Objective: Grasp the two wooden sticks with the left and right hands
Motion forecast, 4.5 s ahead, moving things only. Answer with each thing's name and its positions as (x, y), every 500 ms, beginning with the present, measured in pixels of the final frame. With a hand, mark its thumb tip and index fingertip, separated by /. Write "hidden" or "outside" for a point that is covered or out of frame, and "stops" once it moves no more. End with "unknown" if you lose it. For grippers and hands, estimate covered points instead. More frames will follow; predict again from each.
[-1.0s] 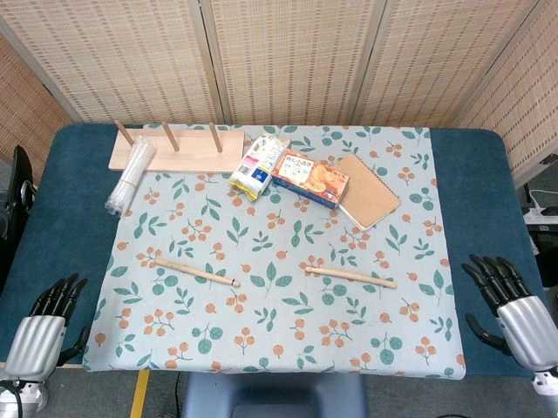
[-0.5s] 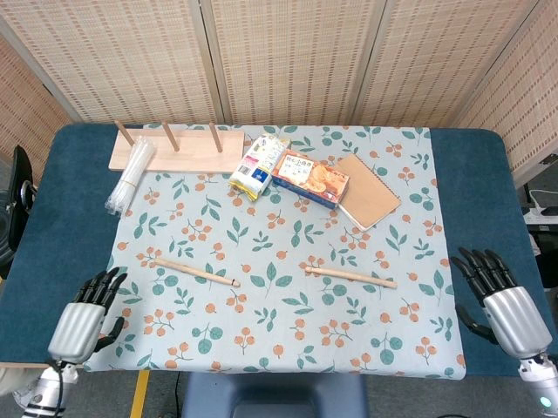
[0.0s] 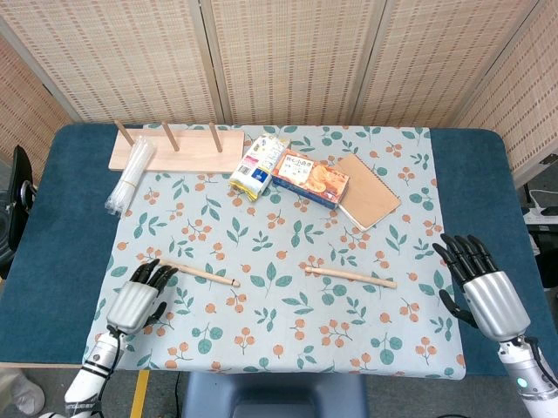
wooden drumstick: (197, 272) (195, 276) (191, 283) (191, 281) (190, 280) (183, 280) (179, 281) (178, 281) (178, 279) (180, 271)
wooden drumstick: (350, 276) (350, 276) (350, 276) (350, 276) (350, 276) (350, 276) (350, 276) (351, 278) (346, 285) (326, 286)
left robot hand: (164, 303)/(176, 270) (177, 291)/(187, 268) (178, 286)/(184, 270) (178, 286)/(183, 271) (178, 286)/(180, 273) (169, 287)/(171, 275) (164, 288)/(166, 276) (164, 288)/(165, 276) (164, 286)/(165, 275) (167, 279)/(167, 266)
right robot hand: (441, 291)/(433, 245) (439, 291)/(429, 244) (441, 292)/(430, 245) (438, 293)/(426, 248) (426, 294)/(411, 250) (394, 290)/(379, 253) (377, 290)/(366, 266) (373, 289)/(365, 271) (370, 291)/(362, 274) (356, 293)/(348, 274)

